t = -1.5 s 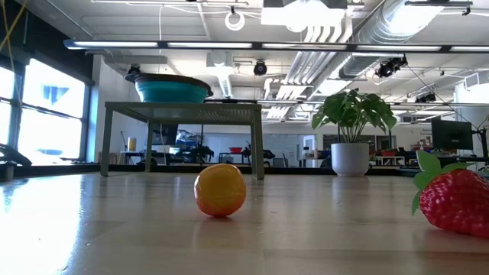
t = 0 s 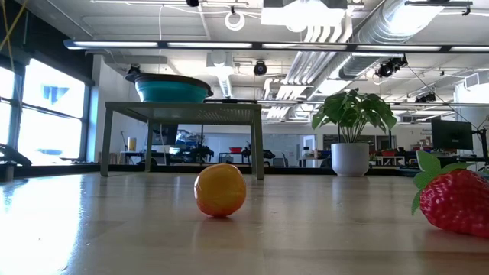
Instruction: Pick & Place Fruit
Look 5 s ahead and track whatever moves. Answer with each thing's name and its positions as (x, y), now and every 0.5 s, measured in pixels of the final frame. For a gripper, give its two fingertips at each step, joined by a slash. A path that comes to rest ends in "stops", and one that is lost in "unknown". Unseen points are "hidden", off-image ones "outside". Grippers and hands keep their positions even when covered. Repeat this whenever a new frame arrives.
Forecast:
robot's left gripper: outside outside outside outside outside outside outside outside outside (182, 19)/(195, 3) (161, 59)/(176, 50)
robot's right gripper: outside outside outside outside outside outside outside outside outside outside outside/(268, 11)

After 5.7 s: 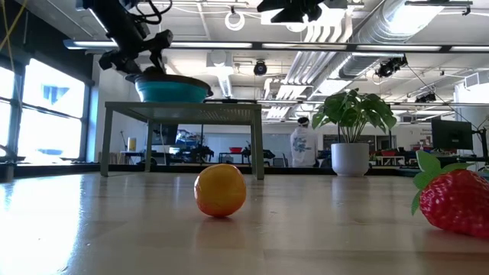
robot's left gripper: (149, 79)/(165, 74) (150, 82)/(168, 76) (154, 67)/(172, 58) (161, 50)/(176, 38) (178, 31)/(188, 19) (182, 24)/(188, 15) (187, 28)/(194, 19) (194, 24)/(200, 14) outside outside (198, 19)/(206, 0)
robot's right gripper: (261, 9)/(273, 19) (261, 9)/(273, 20) (261, 10)/(273, 20) (260, 9)/(272, 19) (260, 6)/(271, 18) outside/(270, 8) outside/(262, 5) outside outside outside outside

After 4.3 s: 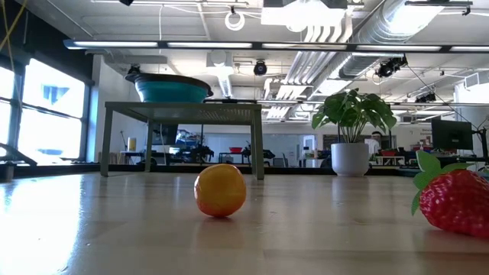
robot's left gripper: outside (194, 1)/outside (219, 29)/(223, 22) (238, 22)/(238, 22) (225, 61)/(225, 61) (205, 85)/(205, 85) (202, 99)/(237, 82) (184, 107)/(252, 73) (189, 106)/(259, 71) (189, 109)/(262, 74) (183, 126)/(260, 96)

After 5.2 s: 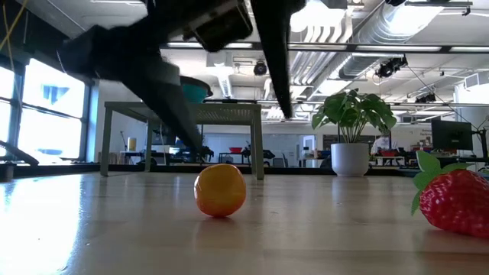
yellow-red cherry: (220, 190) (235, 191) (250, 192) (243, 192) (221, 191) (197, 190) (186, 190) (184, 190) (183, 190) (185, 190) (189, 168)
robot's left gripper: (187, 150)/(268, 122) (185, 202)/(277, 178) (182, 199)/(269, 177) (177, 204)/(264, 184) (149, 211)/(237, 197) (152, 209)/(215, 201) (163, 209)/(206, 203) (159, 210)/(202, 205) (157, 209)/(199, 204) (161, 210)/(203, 204) (174, 200)/(215, 193)

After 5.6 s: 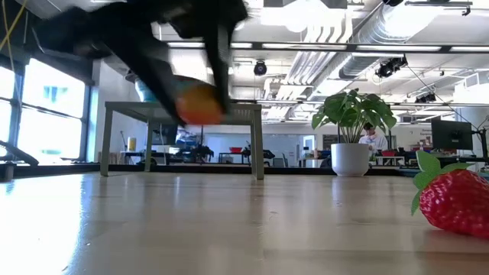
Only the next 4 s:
yellow-red cherry: (199, 105) (188, 35) (183, 17) (177, 30) (172, 42) hidden hidden hidden hidden
robot's left gripper: (186, 129)/(221, 118) (184, 55)/(209, 44) (170, 12)/(188, 3) (164, 14)/(177, 10) (163, 42)/(173, 41) (167, 76)/(176, 75) (174, 89)/(182, 88) (174, 89)/(183, 88) (174, 86)/(189, 83)
robot's right gripper: outside outside outside outside outside (343, 4)/(343, 4) stops

